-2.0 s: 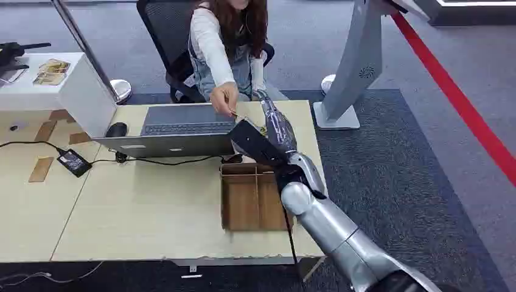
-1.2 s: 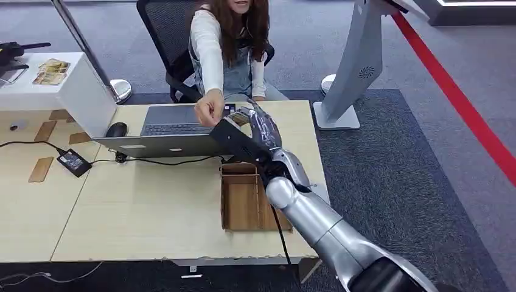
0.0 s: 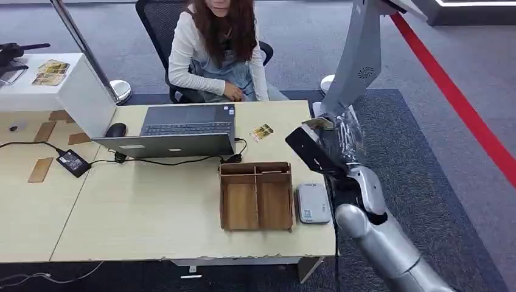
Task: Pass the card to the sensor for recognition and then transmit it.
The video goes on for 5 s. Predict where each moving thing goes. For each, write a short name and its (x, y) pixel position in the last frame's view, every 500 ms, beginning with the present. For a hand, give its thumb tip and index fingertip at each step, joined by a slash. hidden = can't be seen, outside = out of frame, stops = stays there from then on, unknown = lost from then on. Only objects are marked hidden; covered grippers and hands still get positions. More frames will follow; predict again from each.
yellow printed card: (318, 124) (336, 162) (329, 177) (317, 193) (312, 201) (318, 182) (308, 153) (278, 119) (249, 85) (233, 66) hidden
robot hand: (317, 128)/(322, 119) (334, 167)/(334, 159) (330, 182)/(332, 174) (318, 197)/(320, 186) (314, 205)/(316, 194) (320, 186)/(322, 177) (310, 158)/(312, 149) (280, 125)/(283, 113) (251, 93)/(253, 77) (233, 76)/(234, 54) (228, 79)/(225, 46)
human hand on the left: (241, 94)/(243, 99) (239, 92)/(240, 98) (239, 91)/(239, 98) (239, 91)/(239, 98) (239, 91)/(239, 98) (239, 91)/(239, 98) (236, 86)/(238, 94) (232, 76)/(234, 87) (227, 66)/(230, 79) (229, 68)/(232, 81) (238, 85)/(241, 93)

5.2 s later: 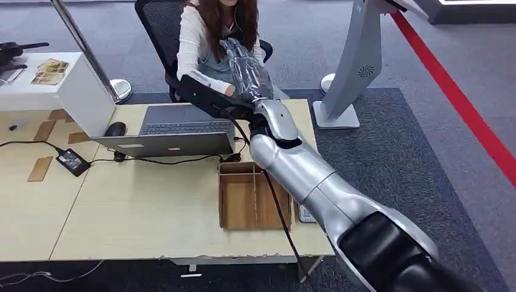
yellow printed card: hidden (261, 132) (260, 131) (272, 123) hidden hidden hidden hidden (273, 122) stops
robot hand: (226, 80)/(223, 43) (272, 100)/(269, 56) (310, 127)/(311, 68) (306, 142)/(302, 85) (297, 147)/(291, 101) (287, 150)/(279, 117) (285, 156)/(280, 136) (285, 161)/(282, 146) (284, 166)/(281, 149) (284, 169)/(279, 144) (283, 172)/(277, 137)
human hand on the left: (241, 90)/(244, 97) (282, 103)/(284, 111) (264, 118)/(259, 132) (272, 114)/(270, 121) (273, 114)/(273, 120) (273, 115)/(274, 121) (280, 116)/(281, 123) (283, 117)/(284, 125) (278, 117)/(277, 126) stops

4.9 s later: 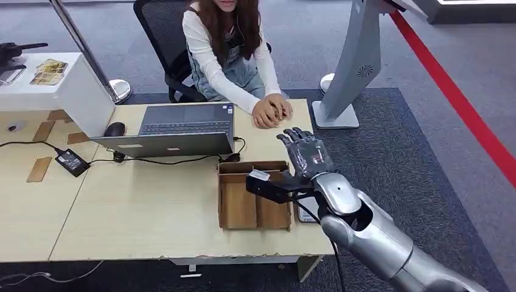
robot hand: (284, 171)/(278, 136) (282, 174)/(273, 138) (276, 177)/(267, 142) (271, 180)/(262, 146) (269, 181)/(261, 151) (268, 181)/(261, 157) (269, 181)/(264, 161) (271, 180)/(267, 163) (271, 180)/(268, 166) stops

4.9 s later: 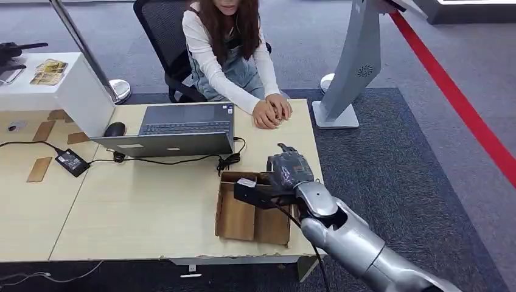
yellow printed card: hidden (267, 169) hidden (256, 55) hidden hidden hidden hidden (280, 116) (282, 118) (285, 119)
robot hand: (271, 182)/(268, 170) (267, 158)/(268, 148) (263, 106)/(265, 96) (258, 61)/(262, 49) (253, 67)/(256, 54) (265, 91)/(273, 77) (290, 126)/(306, 112) (314, 161)/(339, 147) (329, 167)/(359, 149) (329, 159)/(361, 132) (321, 155)/(349, 122)
human hand on the left: (276, 117)/(278, 123) (271, 113)/(270, 123) (256, 99)/(251, 118) (245, 84)/(243, 105) (246, 77)/(247, 91) (253, 82)/(255, 93) (264, 96)/(266, 106) (276, 110)/(278, 118) (279, 114)/(282, 124) stops
human hand on the right: (272, 111)/(280, 119) (272, 111)/(279, 118) (271, 111)/(279, 117) (271, 111)/(279, 118) (270, 111)/(278, 118) (271, 110)/(279, 118) (273, 110)/(282, 118) (276, 110)/(284, 118) (278, 111)/(287, 120) (279, 113)/(288, 120) (279, 116)/(291, 124)

